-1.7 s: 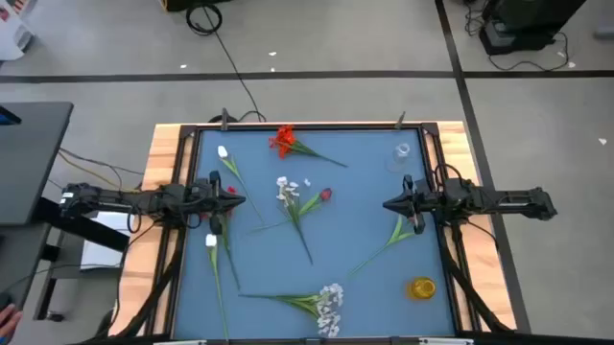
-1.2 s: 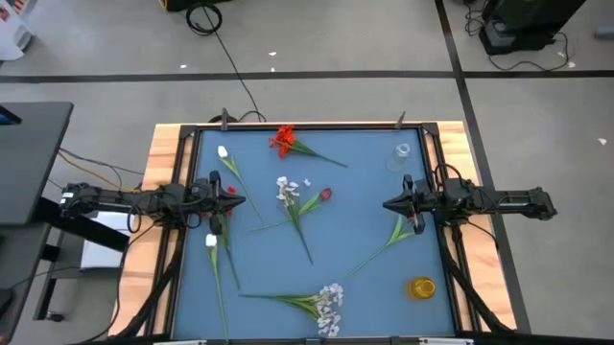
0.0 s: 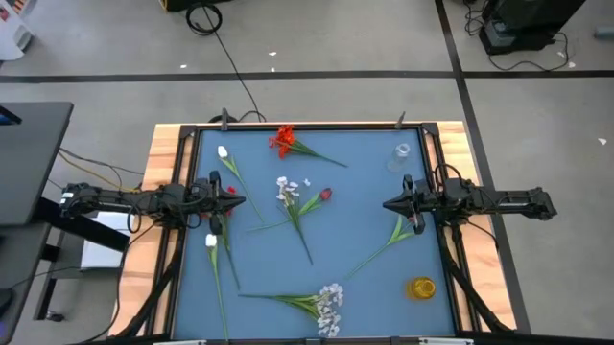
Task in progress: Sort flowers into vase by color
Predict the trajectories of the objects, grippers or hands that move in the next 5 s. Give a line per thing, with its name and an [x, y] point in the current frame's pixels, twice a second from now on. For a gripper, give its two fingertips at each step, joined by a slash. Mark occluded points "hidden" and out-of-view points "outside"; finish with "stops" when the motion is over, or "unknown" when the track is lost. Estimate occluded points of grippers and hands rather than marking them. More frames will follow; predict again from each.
robot's left gripper: [246, 200]/[246, 201] [246, 200]/[246, 201] [246, 200]/[246, 201] [245, 196]/[245, 197] [234, 178]/[234, 179] [240, 176]/[240, 176] [253, 199]/[253, 200] [250, 184]/[256, 188] [240, 173]/[251, 174] [231, 181]/[242, 180] [229, 170]/[236, 169]
robot's right gripper: [383, 205]/[383, 204] [383, 205]/[383, 204] [383, 205]/[383, 204] [383, 199]/[383, 198] [385, 176]/[385, 176] [381, 173]/[381, 174] [361, 180]/[364, 182] [360, 191]/[368, 192] [360, 190]/[368, 190] [366, 187]/[374, 186] [366, 187]/[374, 186]

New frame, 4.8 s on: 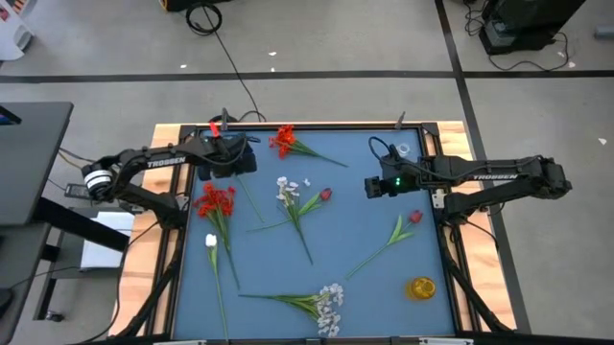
white tulip: [238, 178] [238, 175] [239, 172] [260, 141] [288, 142] [311, 159] [317, 167] [322, 169] [354, 194] [385, 219] [409, 239]
robot's left gripper: [230, 171]/[237, 169] [233, 173]/[242, 171] [238, 174]/[239, 174] [269, 147]/[269, 147] [298, 145]/[298, 145] [317, 170]/[317, 171] [321, 175]/[321, 176] [321, 171]/[321, 173] [324, 174]/[325, 177] [328, 171]/[329, 174] [330, 194]/[330, 197]
robot's right gripper: [365, 189]/[374, 188] [367, 187]/[375, 185] [368, 189]/[375, 187] [362, 188]/[369, 185] [334, 175]/[337, 169] [322, 182]/[325, 171] [313, 189]/[315, 181] [320, 176]/[320, 176] [328, 181]/[328, 181] [381, 228]/[381, 228] [431, 251]/[431, 251]

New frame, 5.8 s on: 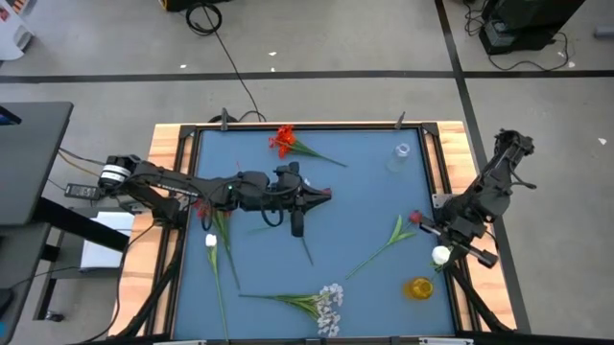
white tulip: [436, 265] [426, 261] [424, 263] stops
robot's left gripper: [331, 196]/[331, 197] [330, 189]/[331, 192] [328, 187]/[329, 192] [284, 190]/[289, 191] [267, 192]/[272, 194] [246, 201]/[251, 203] [233, 231]/[237, 233] [209, 232]/[214, 233] [216, 260]/[221, 261] [212, 267]/[216, 268] [214, 268]/[219, 269]
robot's right gripper: [439, 272]/[439, 272] [436, 275]/[428, 269] [426, 263]/[421, 256] [400, 216]/[401, 211] [390, 201]/[394, 199] [373, 200]/[377, 199] [367, 197]/[372, 196] [358, 191]/[362, 192] [356, 197]/[360, 200] stops

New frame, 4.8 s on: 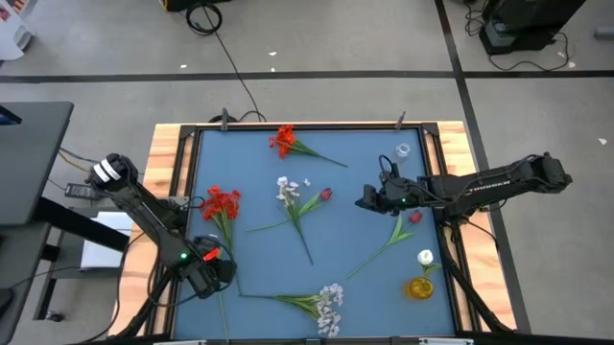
white tulip: [217, 278] [216, 279] [222, 281] [278, 238] [333, 191] [347, 191] [349, 192] [355, 191] [361, 191] [402, 202] [443, 228]
robot's left gripper: [214, 268]/[218, 270] [216, 267]/[218, 267] [225, 271]/[225, 271] [290, 233]/[290, 233] [335, 196]/[335, 196] [346, 195]/[346, 196] [346, 199]/[346, 199] [346, 193]/[346, 194] [341, 178]/[342, 184] [329, 177]/[333, 185] [326, 178]/[331, 185]
robot's right gripper: [355, 203]/[359, 205] [355, 202]/[359, 204] [348, 206]/[351, 206] [346, 215]/[345, 211] [346, 210]/[344, 202] [345, 205]/[344, 198] [345, 204]/[344, 199] [344, 204]/[343, 200] [352, 201]/[352, 201] [405, 212]/[405, 212] [440, 242]/[440, 242]

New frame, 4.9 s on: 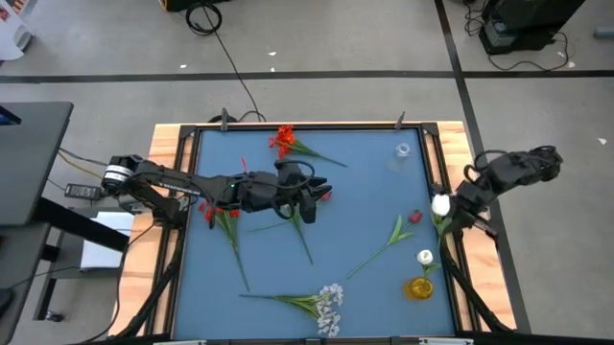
white tulip: [440, 225] [447, 240] [442, 250] [434, 256] [434, 262] stops
robot's left gripper: [326, 179]/[331, 185] [324, 180]/[329, 186] [322, 180]/[327, 186] [322, 178]/[327, 184] [325, 183]/[331, 189] [320, 183]/[326, 188] [295, 176]/[302, 179] [260, 176]/[265, 180] [236, 189]/[241, 194] [236, 192]/[239, 199] [255, 209]/[255, 216]
robot's right gripper: [439, 237]/[439, 237] [444, 252]/[444, 252] [441, 263]/[441, 262] [435, 268]/[425, 261] [415, 249]/[409, 239] [392, 200]/[395, 194] [374, 215]/[380, 213] [365, 220]/[372, 222] [374, 238]/[382, 239] [387, 252]/[396, 251] [378, 253]/[386, 251]

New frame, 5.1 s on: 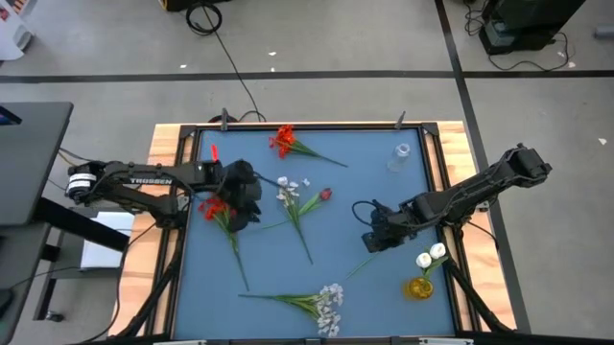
robot's left gripper: [261, 216]/[260, 223] [275, 242]/[271, 251] [282, 247]/[282, 256] [284, 235]/[287, 241] [255, 244]/[262, 248] [259, 253]/[265, 257] [263, 261]/[267, 266] [280, 264]/[281, 271] [286, 287]/[283, 297] [288, 288]/[286, 301] [276, 268]/[280, 281]
robot's right gripper: [373, 249]/[380, 247] [371, 243]/[378, 241] [392, 246]/[400, 244] [395, 242]/[403, 239] [380, 240]/[388, 237] [387, 243]/[394, 240] [392, 245]/[401, 243] [392, 246]/[401, 245] [392, 246]/[401, 245] [392, 247]/[401, 246] [391, 251]/[400, 250]

